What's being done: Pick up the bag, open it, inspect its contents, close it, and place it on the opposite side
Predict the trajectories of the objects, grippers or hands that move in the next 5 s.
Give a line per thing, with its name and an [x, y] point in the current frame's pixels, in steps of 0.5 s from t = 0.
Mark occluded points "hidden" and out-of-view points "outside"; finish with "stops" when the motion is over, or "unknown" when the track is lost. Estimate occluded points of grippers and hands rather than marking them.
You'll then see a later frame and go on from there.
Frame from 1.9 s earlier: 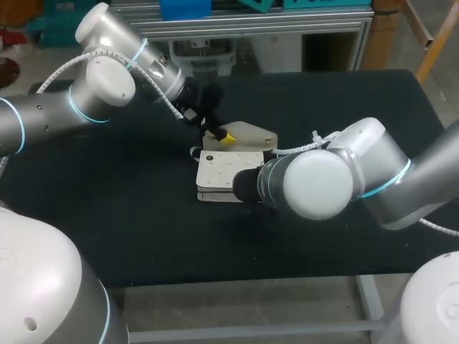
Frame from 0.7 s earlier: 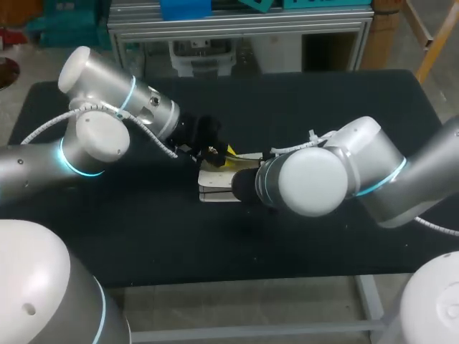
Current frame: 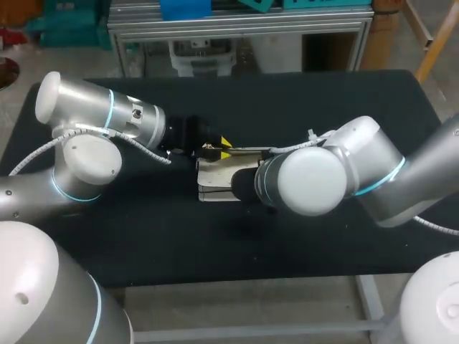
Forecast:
robot's left gripper: [226, 150] [224, 161] [224, 169] [219, 153] [220, 167] [217, 161] [210, 151] [206, 145] [192, 138] [192, 135] [199, 126]
robot's right gripper: [261, 180] [261, 180] [260, 181] [260, 180] [260, 180] [260, 180] [260, 180] [259, 172] [275, 143] [276, 135] [278, 114]

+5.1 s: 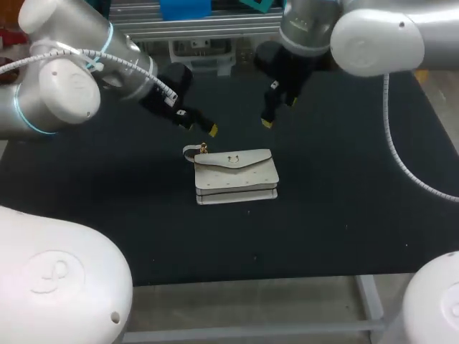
robot's left gripper: [199, 126] [194, 132] [192, 133] [193, 144] [195, 153] [199, 155] [201, 162] [202, 163] [202, 160] [202, 159] [198, 158]
robot's right gripper: [280, 111] [281, 118] [285, 119] [281, 140] [274, 151] [271, 156] [268, 159] [269, 162] [272, 157] [268, 159] [272, 158]

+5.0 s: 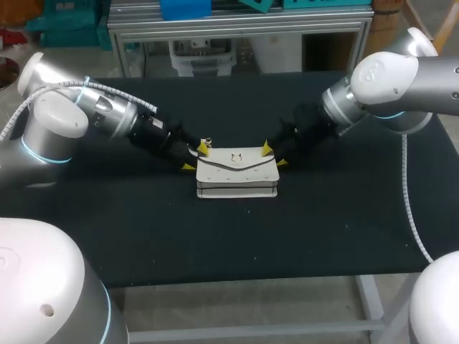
white flap handbag: [237, 172] [237, 172] [237, 172] [237, 172] [237, 172] [237, 172] [236, 171] [235, 171] [223, 165] [211, 159] [200, 155]
robot's left gripper: [198, 158] [198, 156] [202, 161] [202, 161] [201, 160] [195, 163] [200, 171] [200, 166] [196, 162] [182, 158] [159, 148]
robot's right gripper: [272, 158] [271, 156] [270, 162] [274, 158] [276, 158] [282, 154] [285, 157] [282, 156] [285, 153] [303, 150] [325, 141]

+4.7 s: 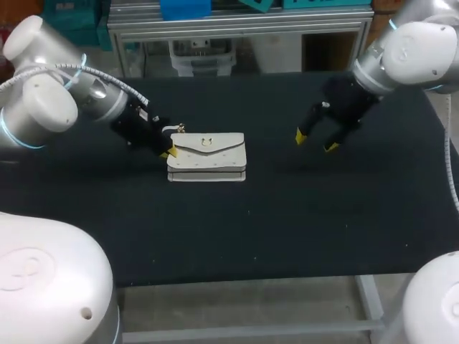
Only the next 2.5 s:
white flap handbag: [206, 156] [196, 154] [174, 143] [135, 125] [108, 112] [94, 107]
robot's left gripper: [171, 152] [159, 146] [139, 135] [101, 122] [72, 104] [58, 101]
robot's right gripper: [316, 143] [326, 141] [344, 132] [362, 120] [375, 108] [381, 104]

